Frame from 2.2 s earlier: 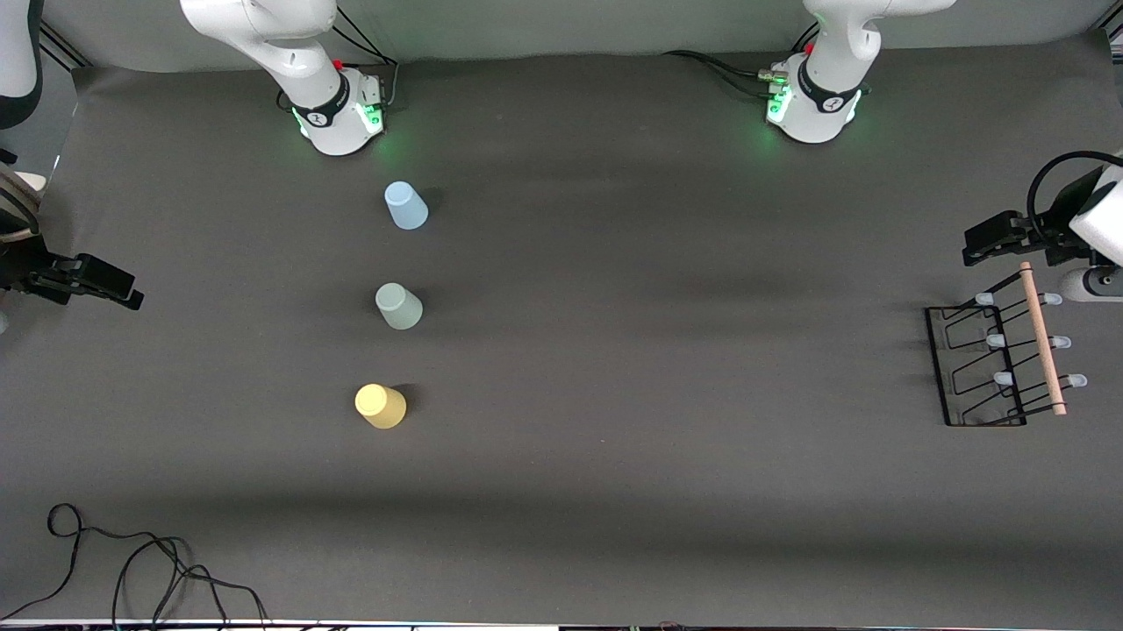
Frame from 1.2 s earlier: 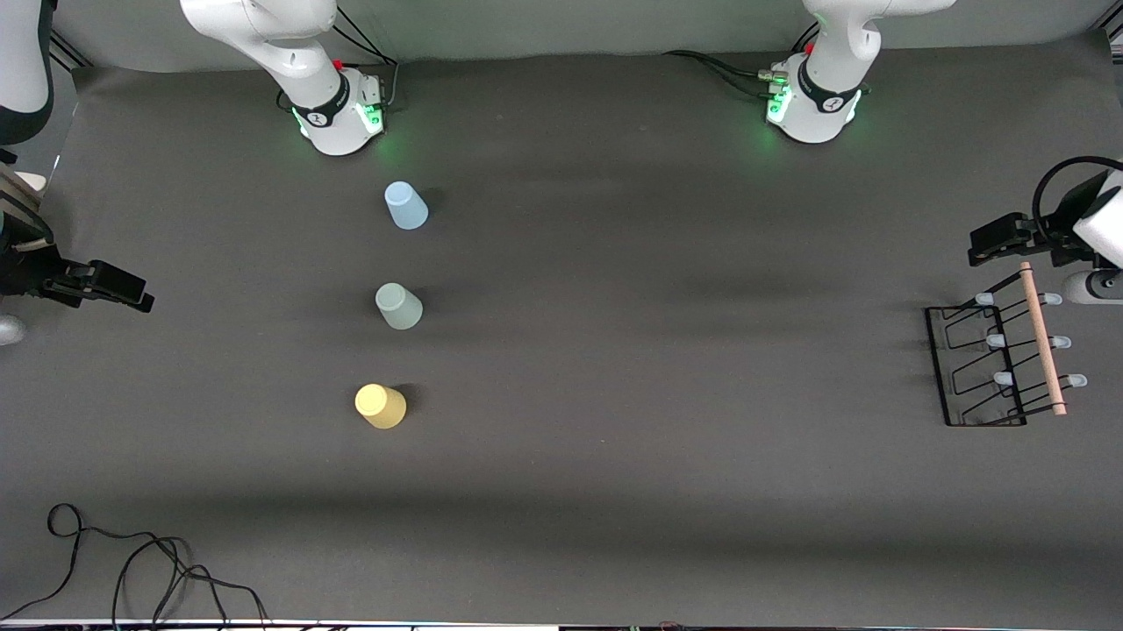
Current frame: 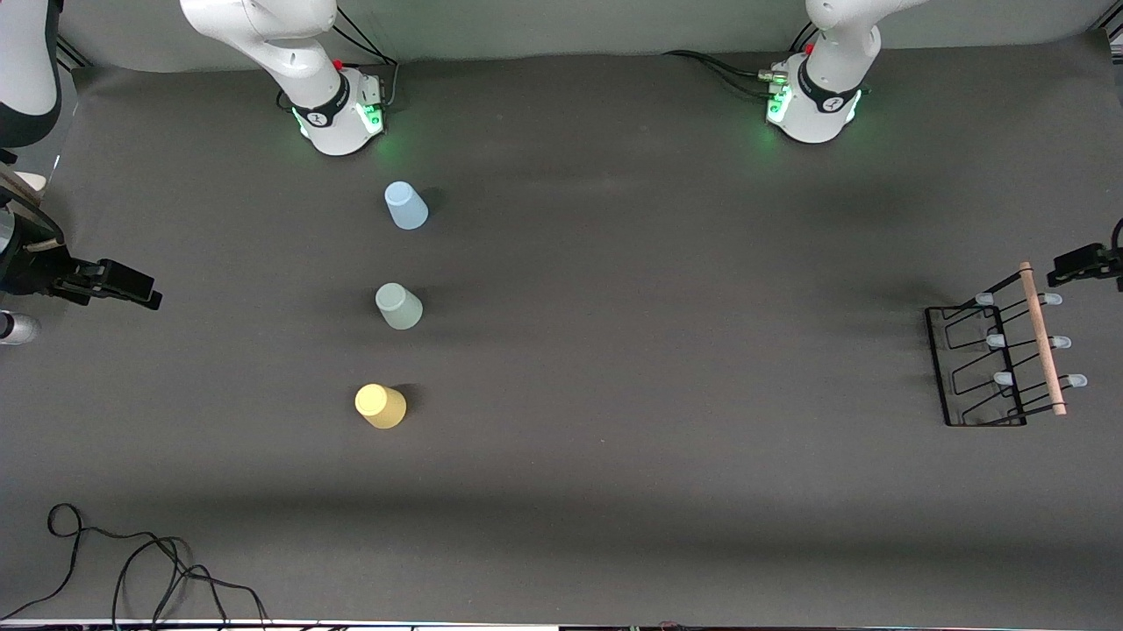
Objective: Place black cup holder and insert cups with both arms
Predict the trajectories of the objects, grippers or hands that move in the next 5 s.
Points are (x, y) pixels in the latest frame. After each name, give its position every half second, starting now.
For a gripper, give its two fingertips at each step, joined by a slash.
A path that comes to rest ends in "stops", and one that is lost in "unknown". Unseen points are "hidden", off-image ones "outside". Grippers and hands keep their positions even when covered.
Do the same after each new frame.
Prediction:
black wire cup holder with wooden handle: (1000, 351) (1000, 351) (1000, 351) (1000, 352) (1001, 352) (1005, 352) (951, 349) (788, 339) (626, 329) (576, 325) (569, 325)
robot's left gripper: (1054, 281)/(1120, 285) (1021, 304)/(1080, 308) (1016, 312)/(1062, 316) (1023, 320)/(1047, 322) (1034, 322)/(1043, 323) (1095, 310)/(1107, 311) (954, 318)/(966, 318) (732, 295)/(743, 295) (591, 275)/(601, 275) (559, 282)/(568, 282) (555, 287)/(563, 287)
robot's right gripper: (92, 299)/(156, 303) (93, 298)/(157, 303) (95, 298)/(160, 302) (96, 298)/(160, 302) (96, 298)/(160, 302) (96, 298)/(160, 302) (96, 298)/(160, 302) (96, 298)/(160, 302) (96, 298)/(160, 301) (107, 290)/(170, 293) (130, 287)/(194, 288)

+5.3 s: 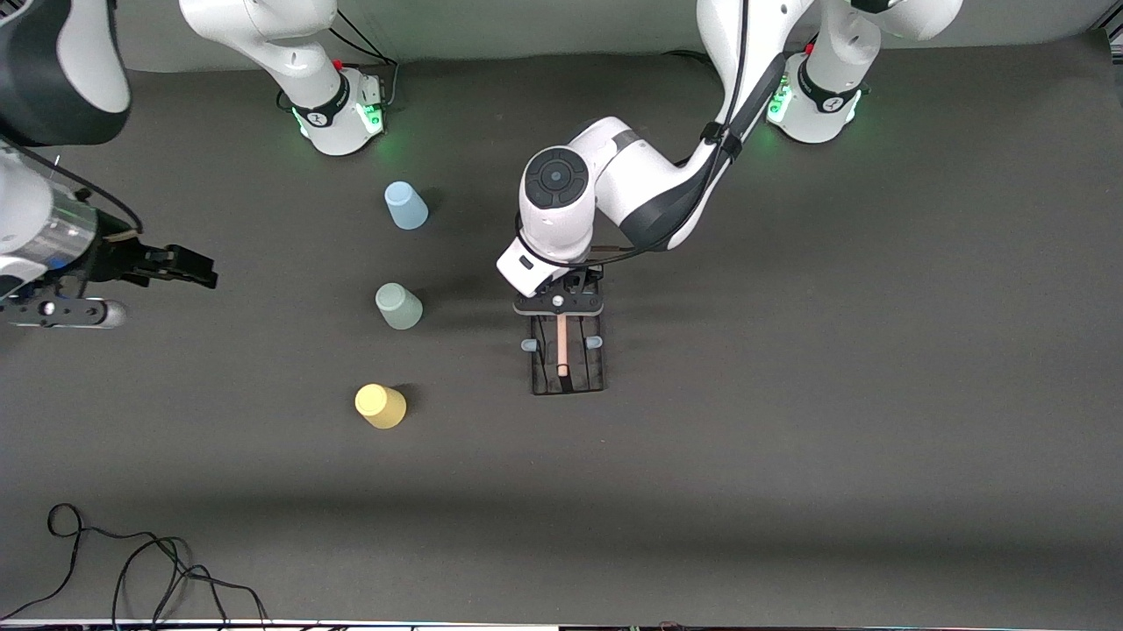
pale green cup: (398, 305) (398, 305) (398, 305) (398, 305) (402, 307) (394, 304) (401, 282) (457, 267) (510, 268) (526, 276) (528, 280)
robot's left gripper: (555, 287)/(564, 287) (546, 290)/(571, 290) (647, 306)/(711, 303) (856, 264)/(930, 273) (964, 256)/(1039, 263) (955, 256)/(1032, 264) (958, 256)/(1035, 264) (962, 257)/(1038, 263) (960, 258)/(1036, 262) (962, 261)/(1038, 265) (960, 268)/(1036, 272)
robot's right gripper: (152, 280)/(214, 282) (261, 277)/(318, 284) (346, 282)/(393, 289) (373, 292)/(416, 297) (385, 297)/(420, 302) (381, 293)/(411, 297) (374, 269)/(406, 276) (459, 245)/(491, 255) (505, 251)/(536, 263) (512, 253)/(544, 266) (508, 254)/(551, 272)

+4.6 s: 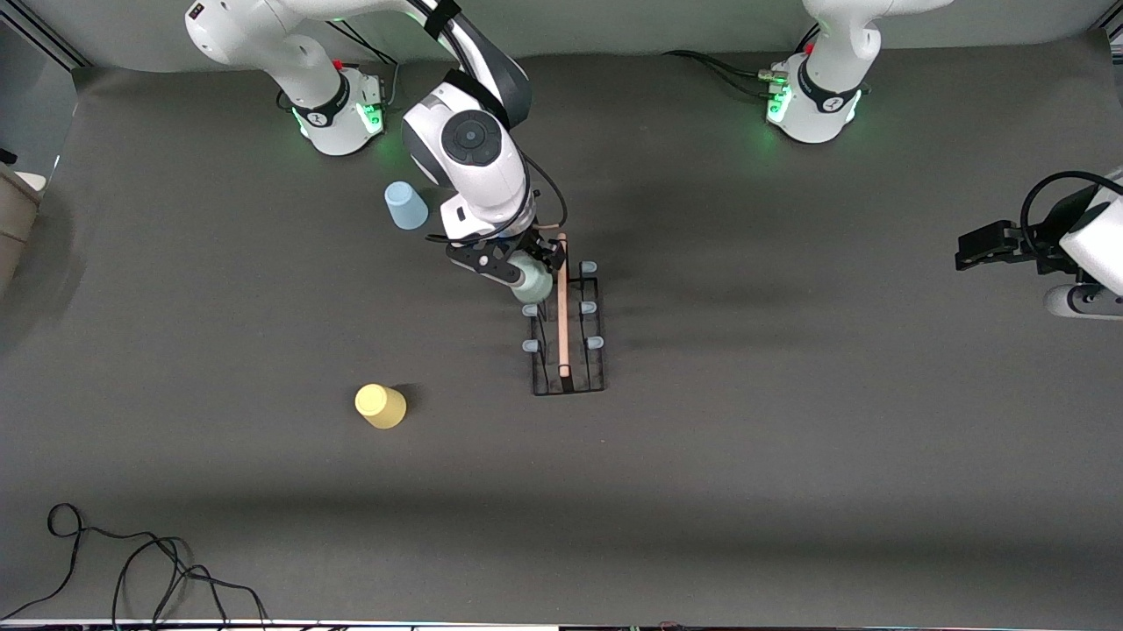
yellow cup: (381, 405) (381, 405) (381, 405) (381, 405) (381, 405) (383, 406) (384, 400) (416, 382) (500, 351) (530, 351) (531, 355)
robot's right gripper: (509, 253)/(547, 268) (503, 259)/(548, 277) (419, 319)/(467, 331) (340, 366)/(389, 374) (346, 392)/(392, 401) (354, 401)/(399, 410) (360, 406)/(393, 411) (372, 384)/(407, 392) (476, 343)/(510, 355) (509, 341)/(541, 354) (502, 345)/(544, 363)

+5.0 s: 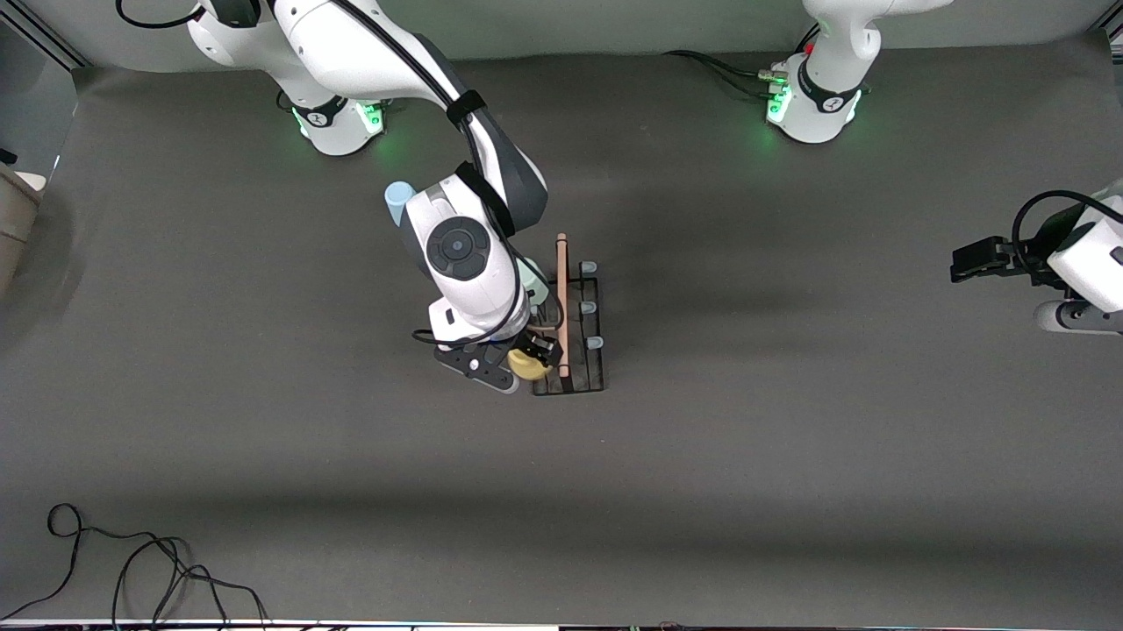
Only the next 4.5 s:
robot's right gripper: (504, 344)/(544, 362) (456, 346)/(504, 366) (290, 328)/(346, 340) (131, 284)/(194, 291) (121, 276)/(185, 283) (120, 277)/(184, 285) (108, 278)/(173, 283) (96, 273)/(159, 274) (90, 277)/(156, 277) (100, 284)/(165, 284)

